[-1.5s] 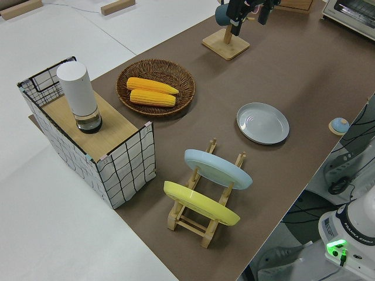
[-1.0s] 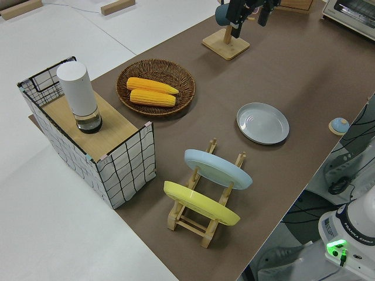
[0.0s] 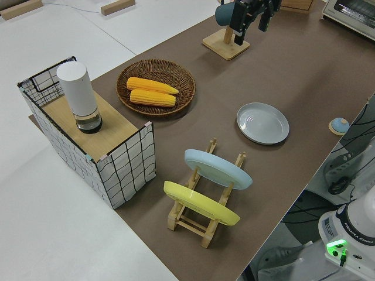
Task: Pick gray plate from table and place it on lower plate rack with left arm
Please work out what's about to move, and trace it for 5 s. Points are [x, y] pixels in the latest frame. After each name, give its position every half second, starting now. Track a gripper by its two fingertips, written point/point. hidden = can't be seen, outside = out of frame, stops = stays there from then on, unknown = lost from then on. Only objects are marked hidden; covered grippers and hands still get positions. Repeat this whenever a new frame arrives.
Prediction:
gray plate: [263, 124] [263, 124] [263, 124] [263, 124] [263, 124] [263, 124] [263, 124] [263, 123] [262, 120] [263, 116] [266, 106]
robot gripper: [239, 44]/[262, 30] [240, 68]/[262, 54] [241, 91]/[261, 76] [242, 109]/[260, 94] [242, 125]/[259, 111] [242, 129]/[257, 116] [242, 134]/[255, 122] [242, 137]/[253, 127] [242, 137]/[250, 130] [243, 134]/[247, 130] [244, 121]/[249, 117]

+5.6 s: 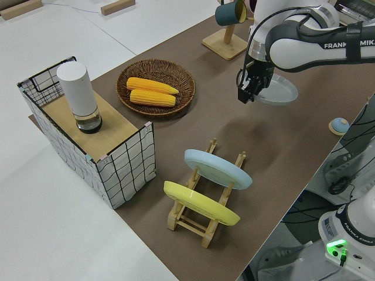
gray plate: [270, 88] [276, 70] [280, 55] [272, 58] [262, 64] [252, 73] [245, 83] [238, 94] [232, 106] [230, 116] [231, 124]
robot gripper: [247, 102]/[252, 99] [250, 86]/[256, 82] [253, 71]/[259, 68] [250, 71]/[255, 67] [242, 73]/[248, 68] [232, 77]/[237, 72] [227, 83]/[232, 78] [224, 90]/[229, 85] [222, 99]/[226, 95] [222, 109]/[226, 105] [224, 118]/[228, 114]

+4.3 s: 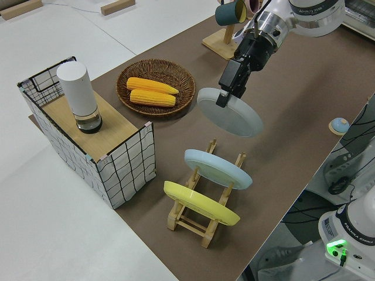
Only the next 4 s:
gray plate: [230, 112] [231, 120] [232, 128] [233, 136] [232, 140] [231, 143] stops
robot gripper: [221, 105]/[225, 101] [223, 114]/[227, 109] [226, 123]/[229, 118] [228, 131]/[231, 127] [228, 132]/[232, 131] [229, 132]/[233, 135] [228, 105]/[228, 117] [238, 78]/[236, 90] [251, 51]/[248, 62]

